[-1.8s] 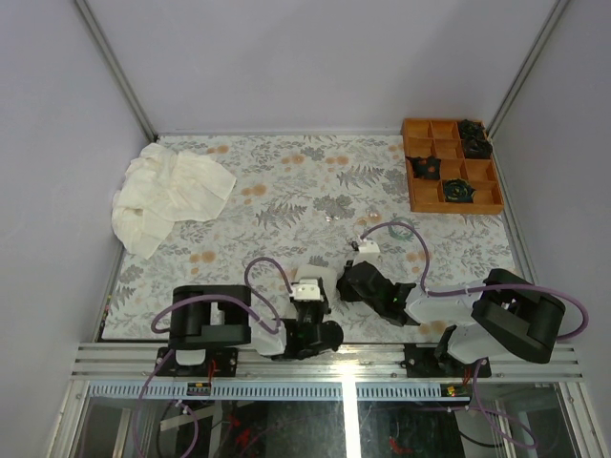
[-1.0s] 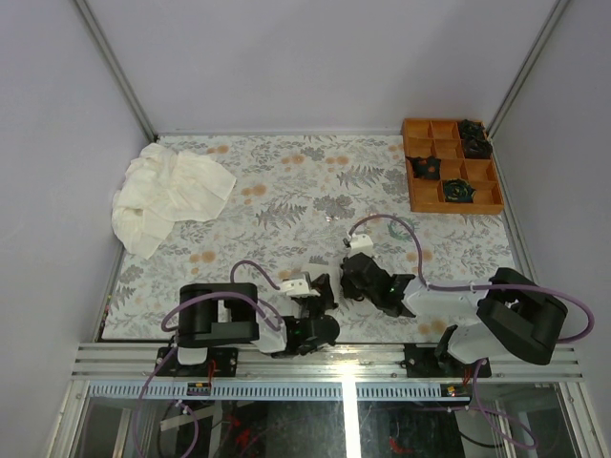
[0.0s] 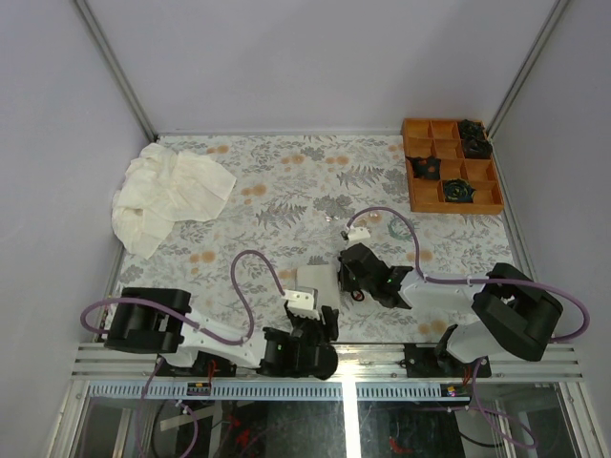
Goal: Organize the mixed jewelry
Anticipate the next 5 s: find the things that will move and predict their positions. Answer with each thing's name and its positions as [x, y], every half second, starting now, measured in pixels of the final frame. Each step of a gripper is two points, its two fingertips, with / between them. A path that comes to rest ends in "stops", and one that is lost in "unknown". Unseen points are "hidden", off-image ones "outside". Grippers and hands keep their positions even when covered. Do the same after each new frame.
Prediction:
white rectangular jewelry case: [318, 295] [317, 295] [317, 295] [317, 295] [317, 295] [317, 295] [317, 295] [307, 288] stops
robot's left gripper: [317, 306]/[337, 309] [321, 301]/[345, 306] [332, 303]/[362, 314] [304, 294]/[339, 297] [295, 304]/[330, 308] [296, 303]/[329, 304] [294, 302]/[323, 299] [271, 277]/[299, 270] [267, 283]/[296, 279] [286, 301]/[319, 307] [289, 285]/[320, 292]
robot's right gripper: [339, 276]/[339, 276] [337, 278]/[337, 278] [337, 278]/[337, 278] [337, 280]/[337, 280] [336, 279]/[336, 279] [336, 279]/[336, 279] [337, 279]/[337, 279] [338, 286]/[338, 286] stops

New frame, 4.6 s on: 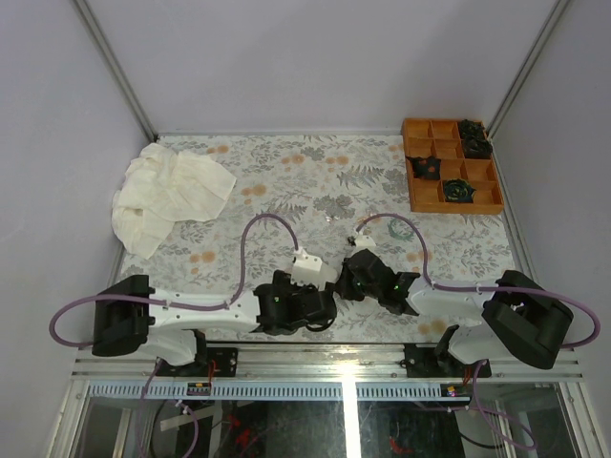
white rectangular jewelry case: [306, 287] [307, 286] [311, 284] [314, 280] [315, 277] [315, 275] [315, 265] [314, 252] [307, 243] [303, 240] [303, 240]
robot's left gripper: [289, 297]/[322, 305] [289, 284]/[319, 290] [293, 280]/[322, 285] [299, 275]/[328, 280] [294, 286]/[326, 294] [296, 282]/[326, 293] [295, 272]/[325, 279] [295, 257]/[325, 259] [285, 238]/[314, 234] [276, 235]/[306, 231] [264, 227]/[295, 222]
robot's right gripper: [335, 287]/[335, 287] [335, 287]/[335, 287] [340, 282]/[340, 282] [346, 275]/[346, 275] [342, 276]/[342, 276] [340, 278]/[340, 278] [344, 269]/[344, 269] [348, 263]/[348, 263] [340, 248]/[340, 248] [338, 245]/[348, 244] [345, 250]/[370, 246]

